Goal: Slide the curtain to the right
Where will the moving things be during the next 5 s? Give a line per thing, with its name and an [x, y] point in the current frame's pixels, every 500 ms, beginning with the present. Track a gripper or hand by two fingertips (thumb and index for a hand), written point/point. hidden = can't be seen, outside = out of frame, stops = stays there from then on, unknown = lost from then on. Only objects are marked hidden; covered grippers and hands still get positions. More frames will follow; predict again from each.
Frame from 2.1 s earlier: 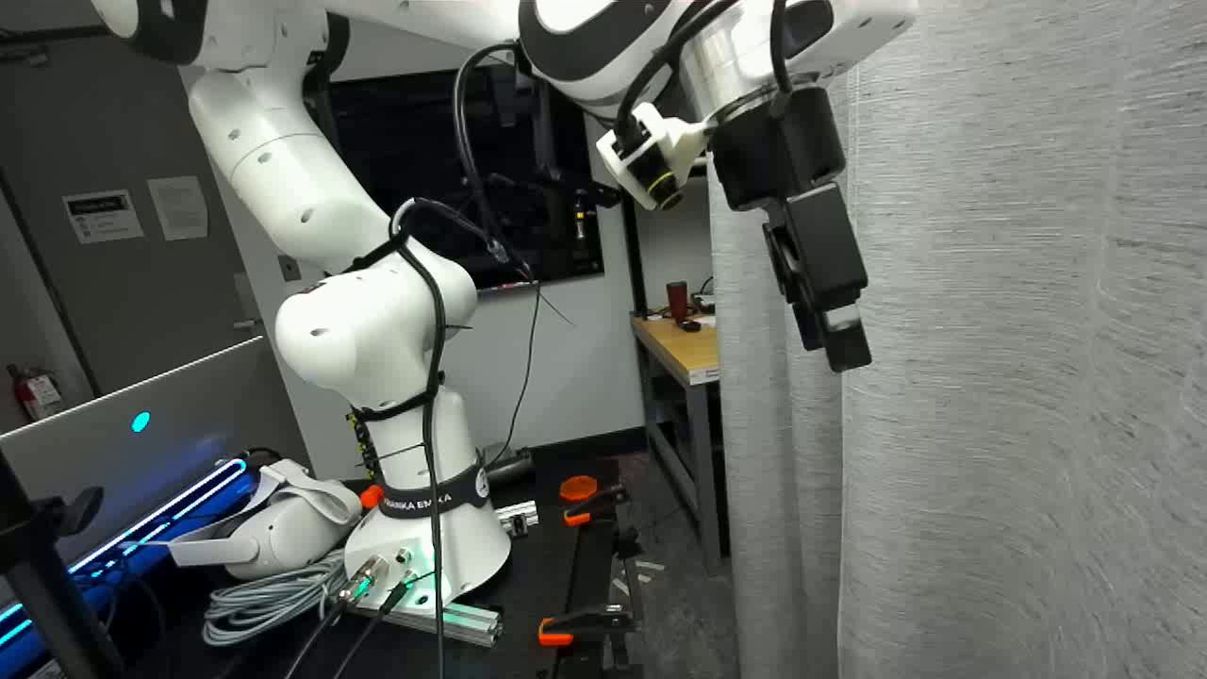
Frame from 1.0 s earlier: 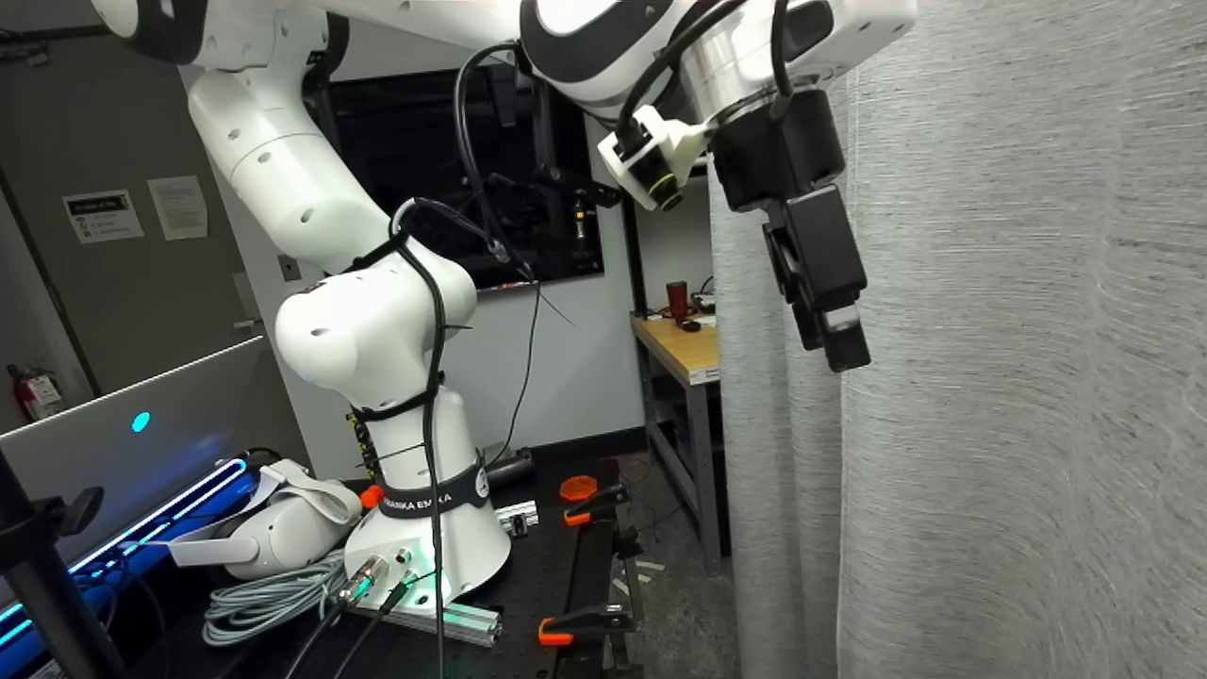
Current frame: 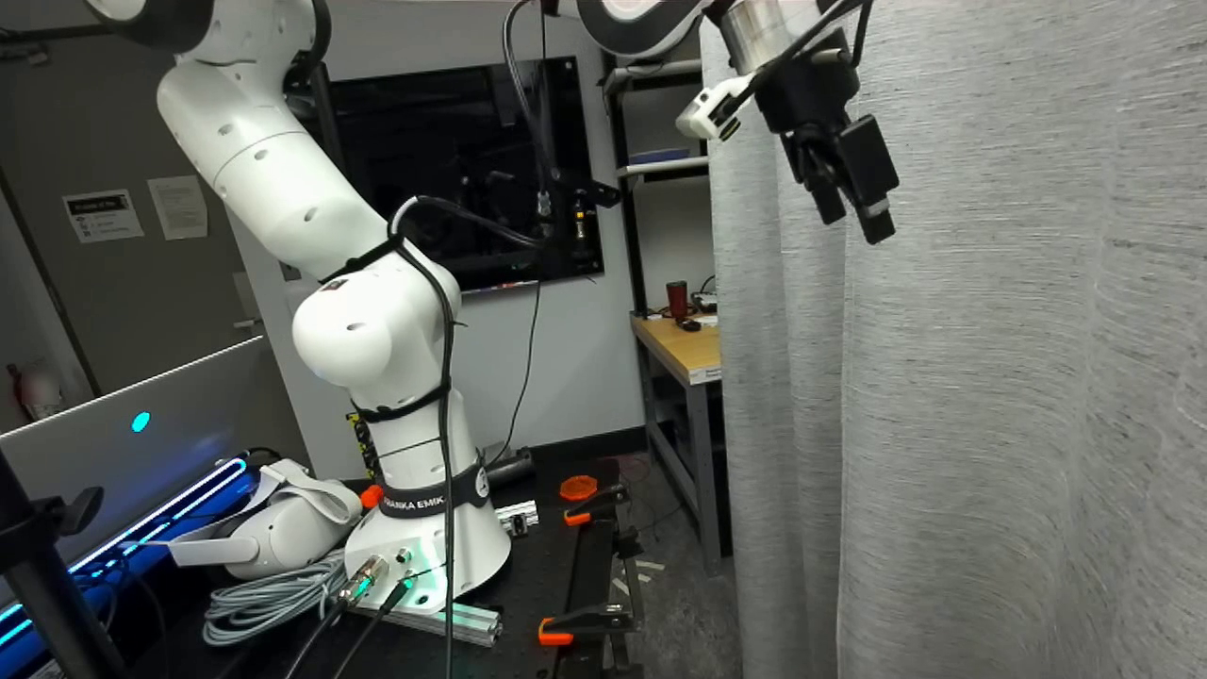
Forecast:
grey curtain: [964, 334] [962, 334] [962, 334] [965, 334] [967, 334] [970, 334] [976, 334] [981, 334] stops
gripper: [880, 239]/[837, 223] [907, 133]/[853, 128] outside/[904, 0] outside outside outside outside outside outside stops

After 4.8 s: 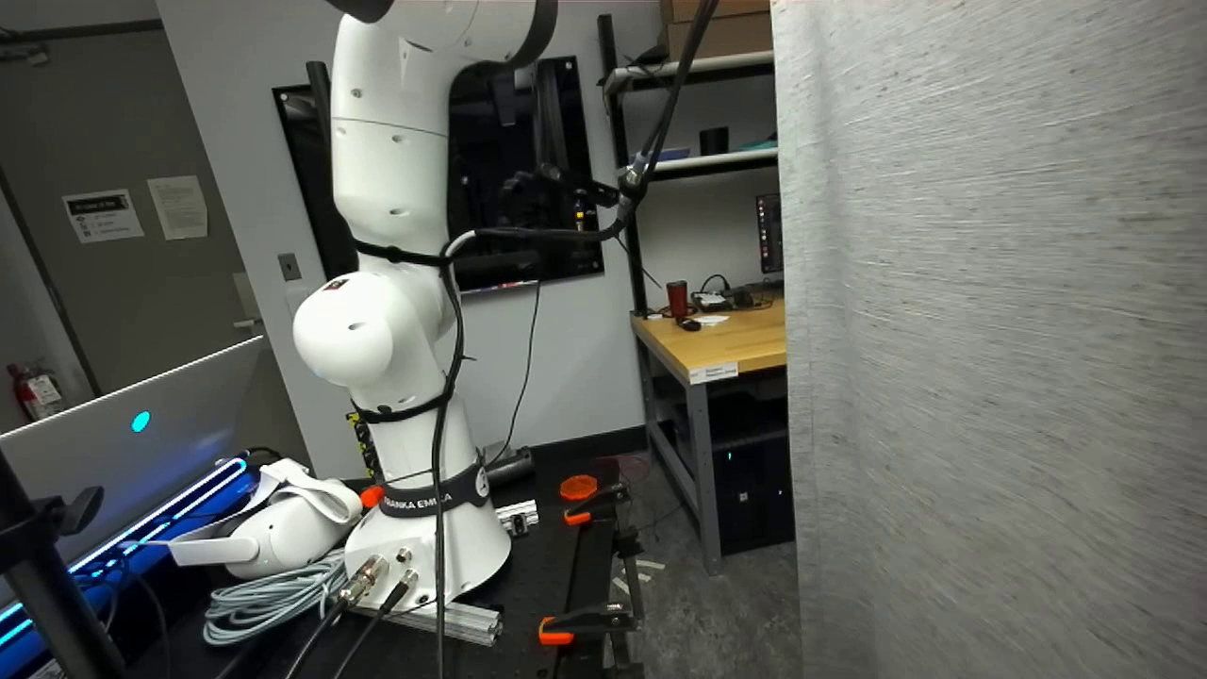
grey curtain: [998, 336] [974, 336] [960, 339] [961, 337] [982, 336] [991, 334] [984, 335] [973, 336] [966, 338] [972, 337] [982, 336]
gripper: outside outside outside outside [1136, 199]/[1043, 170] [1112, 201]/[1024, 172] [1089, 197]/[1002, 174] [943, 120]/[877, 116] [843, 101]/[786, 100] stops

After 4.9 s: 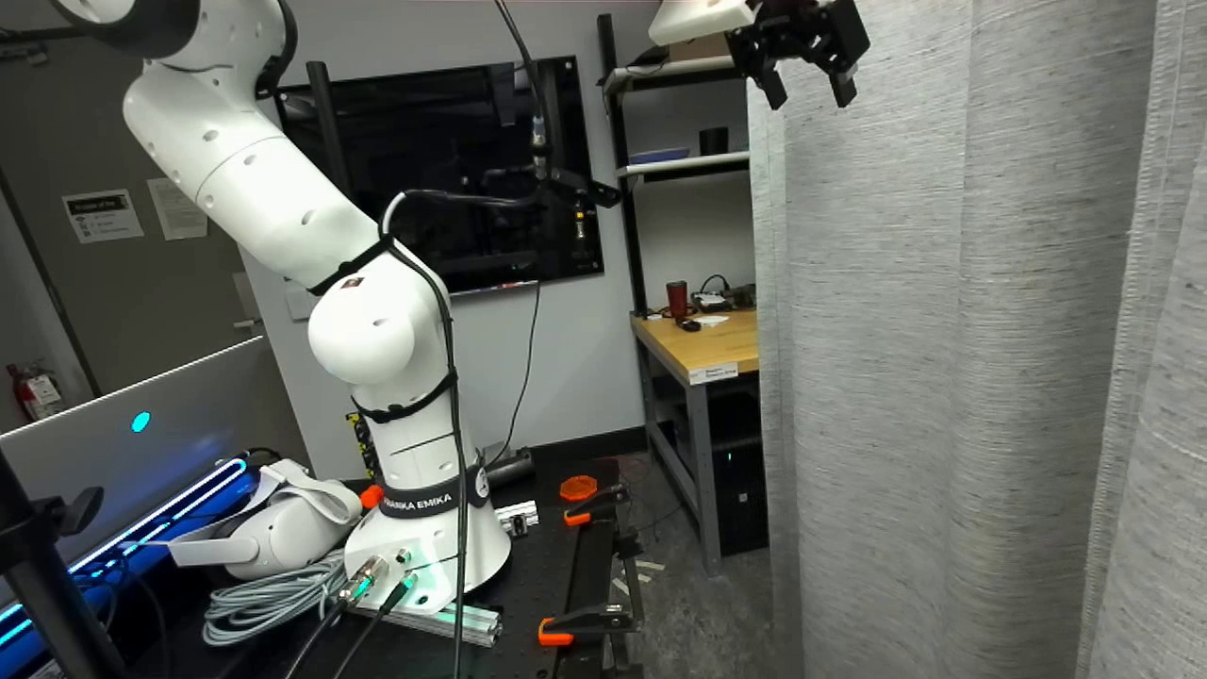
human hand: outside outside outside outside [0, 273]/[26, 243] [10, 274]/[61, 239] [37, 273]/[95, 233] [51, 269]/[104, 235] [35, 263]/[91, 236] [6, 251]/[66, 226] outside
gripper: [845, 102]/[783, 106] [841, 103]/[776, 105] [841, 103]/[776, 105] [838, 107]/[772, 110] [830, 114]/[761, 116] [866, 74]/[793, 87] [878, 65]/[804, 81] [888, 48]/[813, 73] [879, 53]/[842, 67] [871, 56]/[870, 57] [911, 37]/[909, 38]

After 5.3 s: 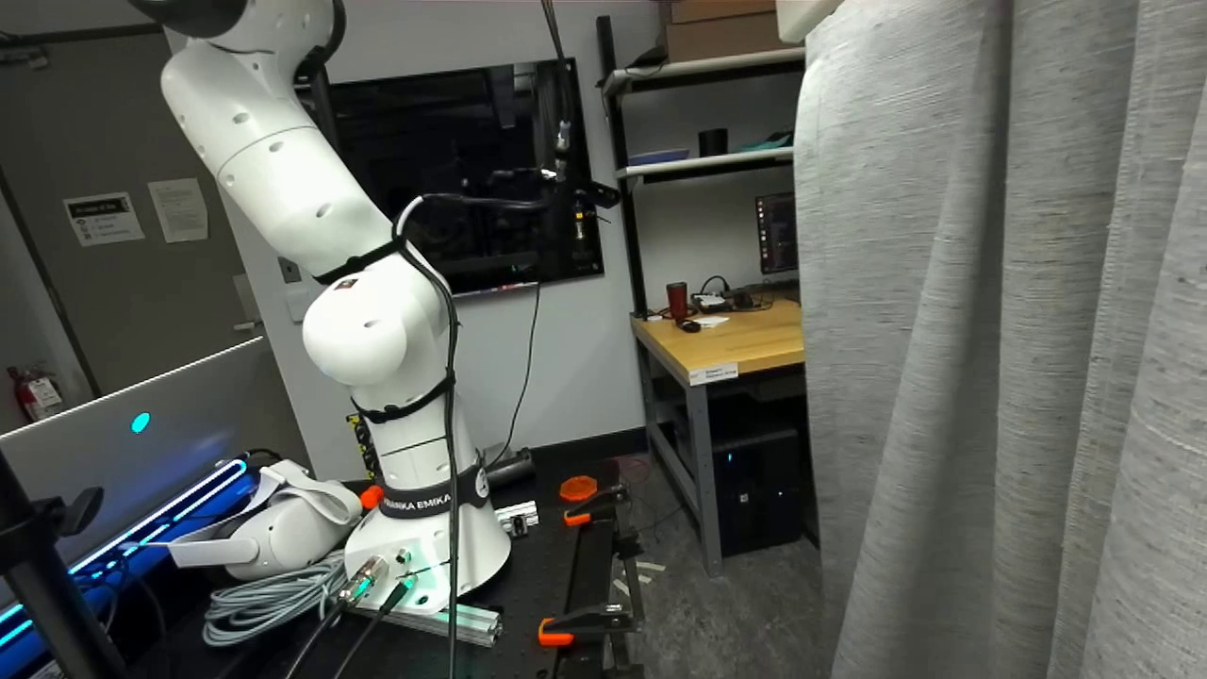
grey curtain: [1005, 334] [1093, 315] [1129, 278] [1059, 348] [1052, 350] [1108, 382] [1181, 446] [1171, 492] [1114, 371] [1081, 350] [1103, 349]

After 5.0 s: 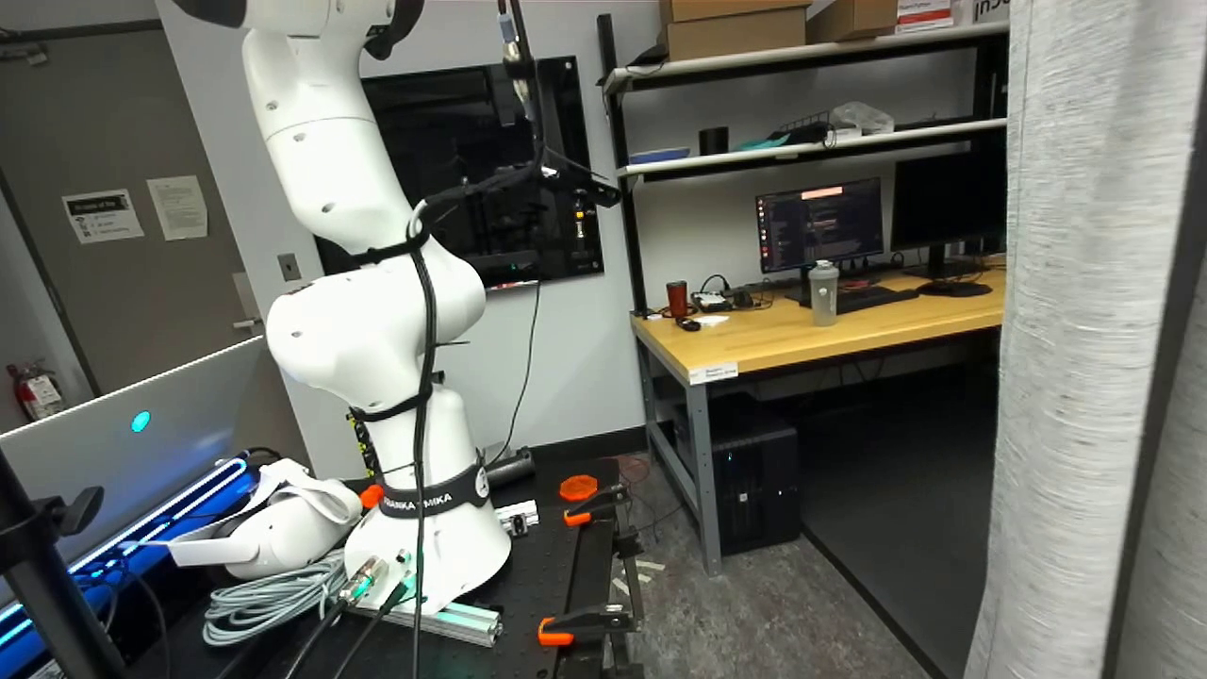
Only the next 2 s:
grey curtain: [1103, 349] [1048, 354] [1041, 341] [1025, 342] [1009, 343]
gripper: outside [1043, 27]/[943, 35] [915, 44]/[821, 52] [841, 17]/[768, 33] [836, 9]/[767, 27]

